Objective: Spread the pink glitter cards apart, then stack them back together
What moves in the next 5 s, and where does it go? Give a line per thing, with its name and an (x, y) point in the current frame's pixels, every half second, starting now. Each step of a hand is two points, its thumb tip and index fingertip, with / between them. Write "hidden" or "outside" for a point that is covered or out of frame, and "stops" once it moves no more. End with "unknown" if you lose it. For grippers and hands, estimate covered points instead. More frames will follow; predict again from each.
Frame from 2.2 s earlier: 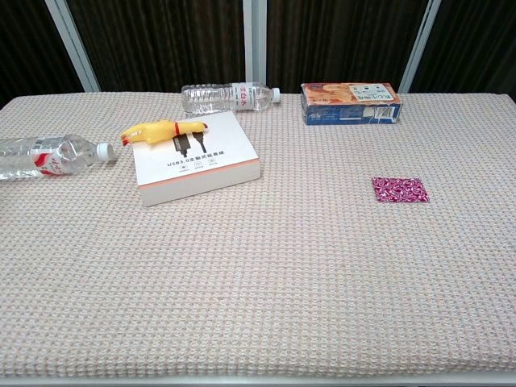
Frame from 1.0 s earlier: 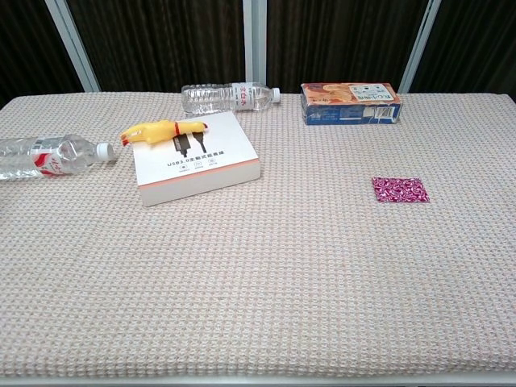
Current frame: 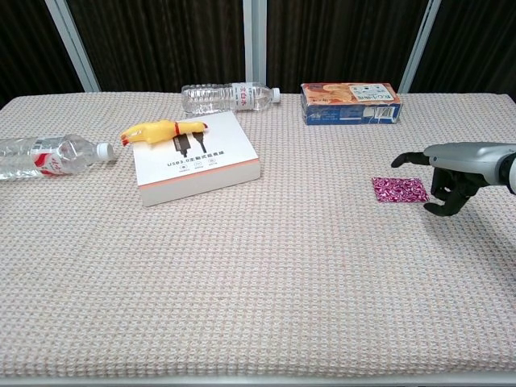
pink glitter card: (400, 189) (400, 189) (400, 191) (403, 199) (406, 209) (407, 215) (407, 215) (410, 218) (416, 228) (421, 236) (421, 236)
grey and black robot hand: (426, 206)/(393, 165) (424, 213)/(392, 176) (421, 217)/(391, 186) (424, 225)/(393, 195) (428, 234)/(395, 205) (434, 243)/(398, 211) (434, 236)/(399, 205) (432, 240)/(398, 209) (438, 241)/(403, 208) (436, 223)/(403, 187) (411, 220)/(384, 189)

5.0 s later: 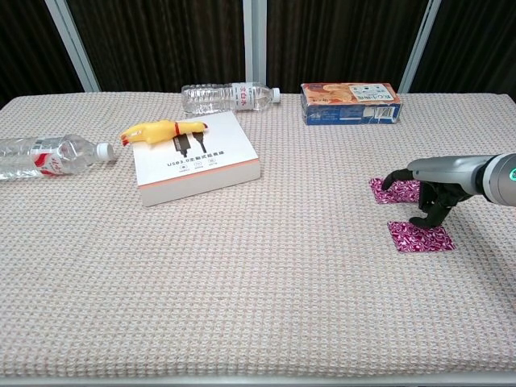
pink glitter card: (399, 191) (412, 192) (431, 194) (453, 199) (470, 202) stops
grey and black robot hand: (411, 220)/(384, 189) (427, 223)/(399, 190) (449, 227)/(418, 193) (470, 232)/(437, 198) (483, 228)/(451, 194) (463, 198)/(437, 163) (446, 188)/(418, 151) (427, 200)/(401, 165) (414, 204)/(391, 170) (410, 208)/(388, 173) (408, 210)/(387, 177)

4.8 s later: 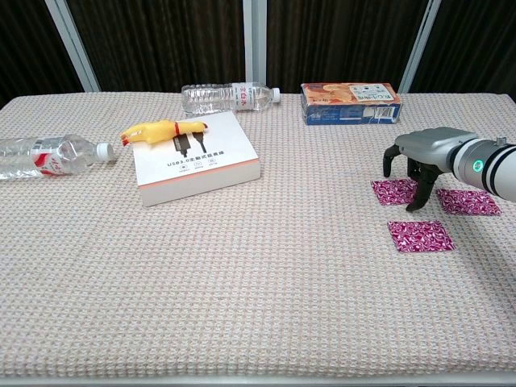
pink glitter card: (400, 191) (400, 191) (401, 193) (401, 193) (402, 195) (412, 191) (435, 181) (466, 193) (468, 201) stops
grey and black robot hand: (408, 210)/(387, 175) (408, 210)/(387, 179) (409, 209)/(392, 180) (409, 208)/(392, 179) (409, 210)/(391, 182) (419, 206)/(402, 177) (441, 196)/(426, 167) (475, 206)/(459, 177) (477, 215)/(461, 185) (474, 217)/(457, 185) (469, 213)/(447, 180)

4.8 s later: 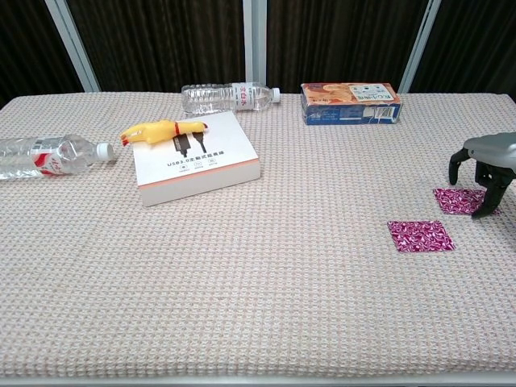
pink glitter card: (421, 236) (421, 236) (421, 236) (421, 236) (421, 236) (420, 237) (425, 223) (448, 206) (464, 203) (460, 197) (462, 196)
grey and black robot hand: (473, 216)/(453, 183) (462, 210)/(439, 176) (443, 231)/(416, 196) (432, 247)/(404, 211) (430, 254)/(401, 218) (428, 255)/(402, 220) (434, 240)/(409, 206) (457, 223)/(434, 190) (471, 218)/(450, 187) (467, 209)/(446, 180) (469, 209)/(449, 179)

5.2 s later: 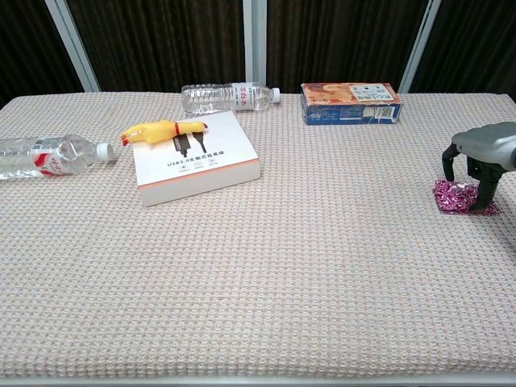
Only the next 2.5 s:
grey and black robot hand: (471, 210)/(451, 180) (472, 214)/(452, 185) (471, 213)/(444, 177) (468, 177)/(445, 134) outside outside

